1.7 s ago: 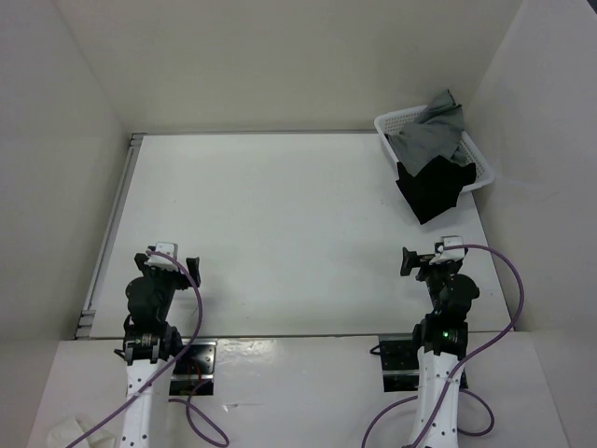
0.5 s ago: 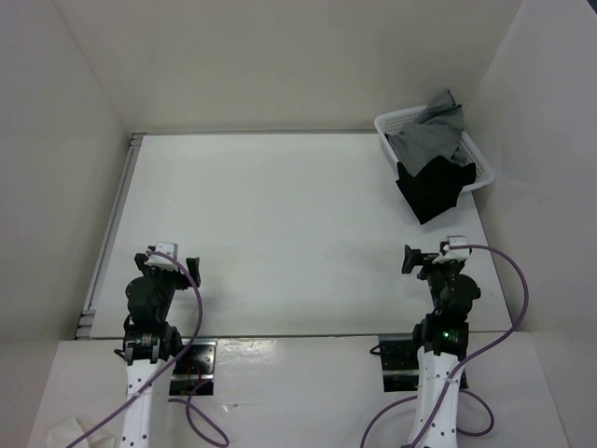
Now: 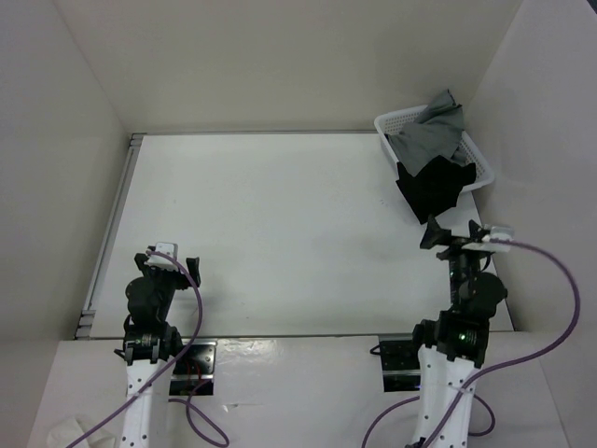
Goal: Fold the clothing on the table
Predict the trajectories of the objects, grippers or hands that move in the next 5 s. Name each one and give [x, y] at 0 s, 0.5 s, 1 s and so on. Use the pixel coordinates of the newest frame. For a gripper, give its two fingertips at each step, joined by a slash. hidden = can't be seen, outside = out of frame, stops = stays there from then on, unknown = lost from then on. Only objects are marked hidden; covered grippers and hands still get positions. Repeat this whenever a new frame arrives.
robot's left gripper: [165, 254]/[197, 257] [165, 253]/[197, 256] [165, 253]/[197, 256] [163, 248]/[195, 252] [80, 156]/[129, 153] [145, 202]/[178, 201] [153, 211]/[186, 211] [144, 213]/[178, 212] [135, 218]/[171, 217] [131, 220]/[167, 219] [129, 222]/[166, 220]
robot's right gripper: [432, 214]/[468, 218] [436, 165]/[465, 171] [443, 182]/[477, 183] [436, 200]/[469, 201] [430, 196]/[460, 197] [406, 208]/[436, 204] [402, 230]/[432, 224] [398, 217]/[424, 200] [399, 221]/[415, 207] [421, 213]/[435, 204] [419, 211]/[429, 205]

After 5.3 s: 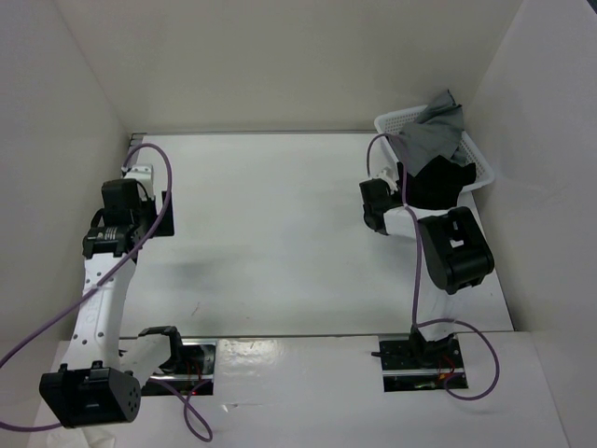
black garment: [435, 187] [434, 182] [420, 176] [375, 205] [328, 237] [305, 252] stops
robot's left gripper: [130, 223]/[166, 222] [129, 223]/[166, 221] [137, 219]/[173, 220] [149, 223]/[183, 225] [149, 198]/[182, 201] [181, 211]/[207, 218] [198, 217]/[224, 228] [144, 216]/[179, 221] [126, 224]/[163, 225] stops
robot's right gripper: [422, 212]/[422, 212] [449, 163]/[449, 163] [423, 146]/[423, 146] [374, 145]/[374, 145] [344, 149]/[353, 136] [326, 206]/[348, 190] [346, 224]/[367, 203] [320, 267]/[329, 237] [303, 292]/[304, 261] [313, 310]/[310, 281] [309, 297]/[308, 273]

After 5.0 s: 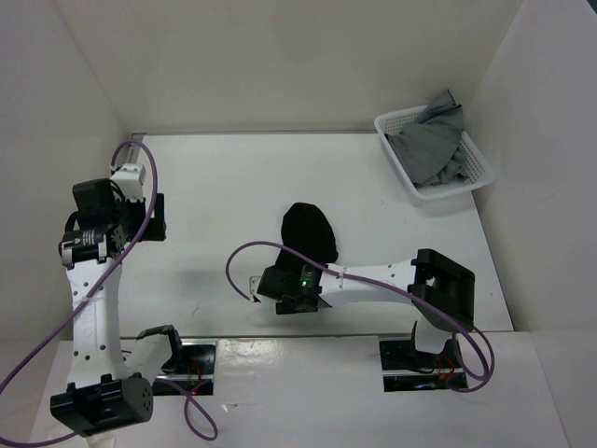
black garment: [305, 252] [304, 252] [301, 248] [305, 236] [309, 224] [313, 213] [316, 212] [317, 212] [318, 213] [319, 215] [313, 203]
robot's left gripper: [128, 224]/[164, 224] [127, 223]/[164, 224] [130, 223]/[166, 224] [149, 223]/[181, 227] [205, 224]/[227, 237] [247, 218]/[264, 235] [272, 227]/[286, 244] [279, 218]/[292, 230] [290, 221]/[297, 229] [291, 239]/[291, 240] [259, 173]/[259, 173]
robot's right gripper: [309, 297]/[308, 273] [306, 279]/[306, 277] [296, 226]/[296, 226] [309, 179]/[309, 179] [331, 159]/[331, 159] [327, 167]/[327, 167] [343, 163]/[343, 163] [342, 164]/[342, 164] [343, 169]/[343, 169] [346, 170]/[346, 170] [366, 158]/[366, 158]

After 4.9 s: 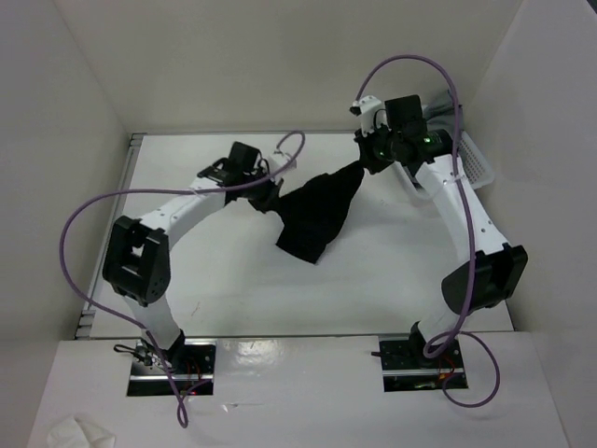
black garment: [317, 212] [301, 179] [291, 232] [300, 233] [303, 231] [309, 219] [314, 206] stops
robot's left gripper: [279, 207]/[279, 207] [232, 152]/[232, 152] [213, 186]/[213, 186] [229, 198]/[229, 198] [246, 194]/[246, 194] [244, 155]/[245, 156] [223, 150]/[247, 161] [258, 208]/[277, 223] [269, 216]/[287, 232] [275, 220]/[293, 236] [280, 220]/[298, 235]
robot's right gripper: [360, 163]/[360, 163] [372, 153]/[372, 153] [376, 185]/[376, 185] [372, 187]/[372, 187] [359, 183]/[359, 183] [357, 166]/[357, 166] [357, 158]/[383, 147] [336, 184]/[359, 168] [335, 205]/[355, 189] [329, 195]/[349, 180] [335, 190]/[357, 179]

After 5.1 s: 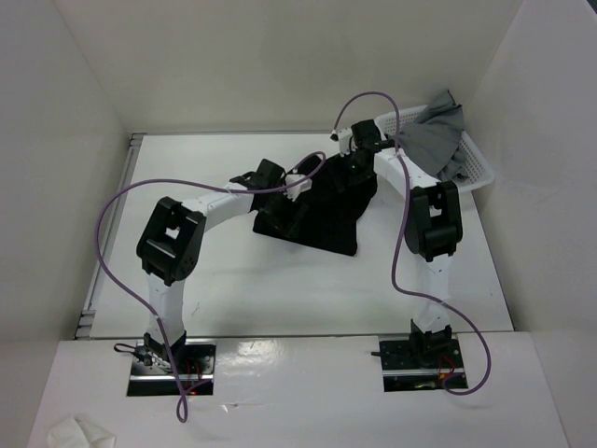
robot's left gripper: [280, 220]/[298, 235] [281, 222]/[298, 237] [281, 223]/[299, 238] [280, 228]/[297, 243] [280, 229]/[297, 243] [280, 231]/[298, 246] [280, 231]/[298, 246] [281, 232]/[298, 246] [281, 233]/[298, 247] [283, 236]/[299, 250] [287, 239]/[302, 254]
robot's right gripper: [334, 191]/[355, 180] [329, 194]/[350, 184] [322, 186]/[341, 176] [316, 175]/[335, 167] [314, 184]/[334, 174] [313, 202]/[332, 191] [312, 195]/[332, 184] [306, 184]/[325, 174] [300, 183]/[319, 172] [295, 174]/[315, 163] [288, 164]/[307, 150]

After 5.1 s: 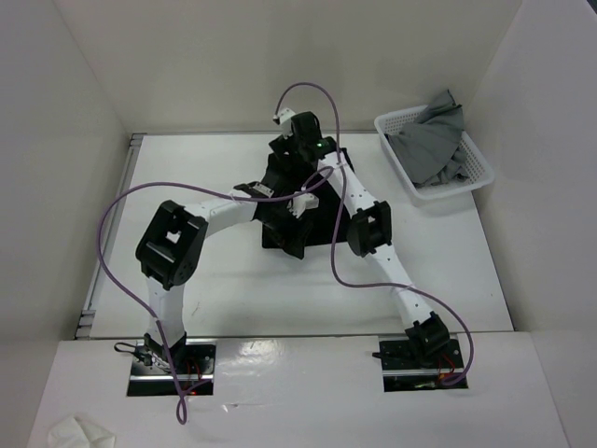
black garment: [311, 202] [311, 203] [311, 203] [311, 203] [311, 203] [311, 203] [311, 203] [311, 203] [311, 204] [309, 211] [307, 219]
robot's left gripper: [289, 242]/[303, 257] [282, 243]/[295, 259] [241, 225]/[259, 234] [249, 245]/[265, 249] [254, 249]/[269, 251] [261, 247]/[276, 251] [264, 243]/[279, 246] [264, 244]/[278, 247] [264, 247]/[272, 249] [267, 253]/[267, 253] [260, 267]/[260, 267]
robot's right gripper: [281, 163]/[300, 148] [279, 157]/[300, 142] [339, 165]/[363, 152] [366, 226]/[387, 215] [366, 234]/[386, 224] [362, 238]/[381, 229] [360, 238]/[377, 229] [354, 236]/[371, 228] [351, 232]/[363, 227] [359, 234]/[359, 234] [362, 234]/[362, 234]

